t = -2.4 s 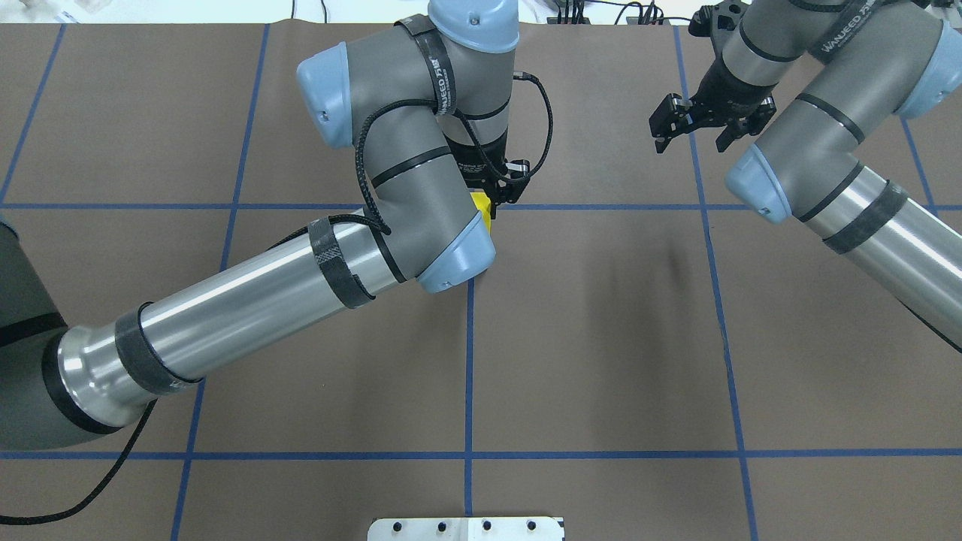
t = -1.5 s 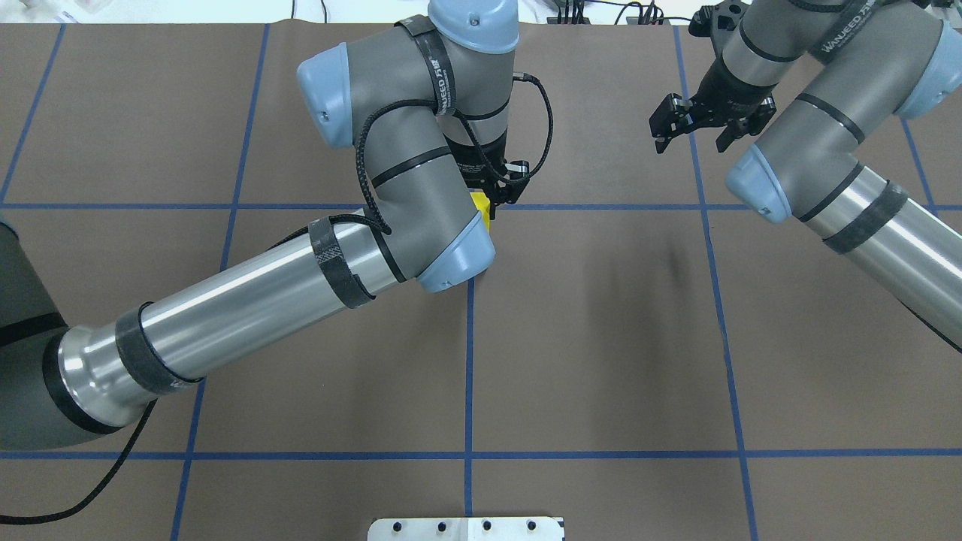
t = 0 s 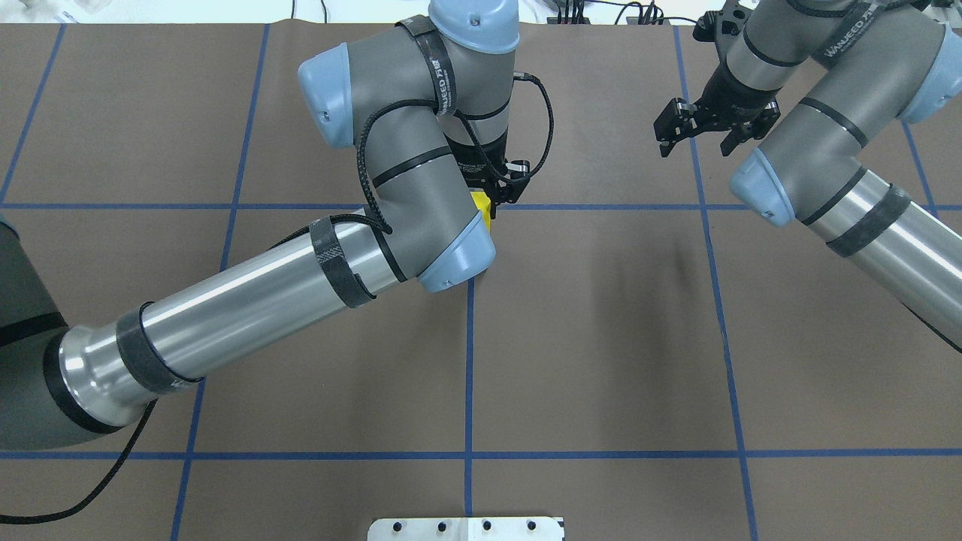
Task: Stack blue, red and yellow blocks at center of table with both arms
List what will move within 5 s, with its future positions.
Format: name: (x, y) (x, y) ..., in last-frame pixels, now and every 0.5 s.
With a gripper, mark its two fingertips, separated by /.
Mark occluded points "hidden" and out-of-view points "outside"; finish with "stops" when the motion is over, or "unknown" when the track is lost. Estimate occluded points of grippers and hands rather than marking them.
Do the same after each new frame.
robot's left gripper: (456, 212)/(491, 214) (456, 214)/(491, 215) (457, 214)/(493, 215) (443, 210)/(504, 212) (443, 199)/(507, 201) (296, 178)/(361, 183) (56, 152)/(122, 167) outside outside outside outside
robot's right gripper: (665, 153)/(721, 152) (665, 153)/(720, 152) (665, 153)/(720, 152) (665, 152)/(720, 150) (668, 145)/(724, 144) (731, 126)/(785, 120) (847, 131)/(900, 123) (940, 130)/outside outside outside outside

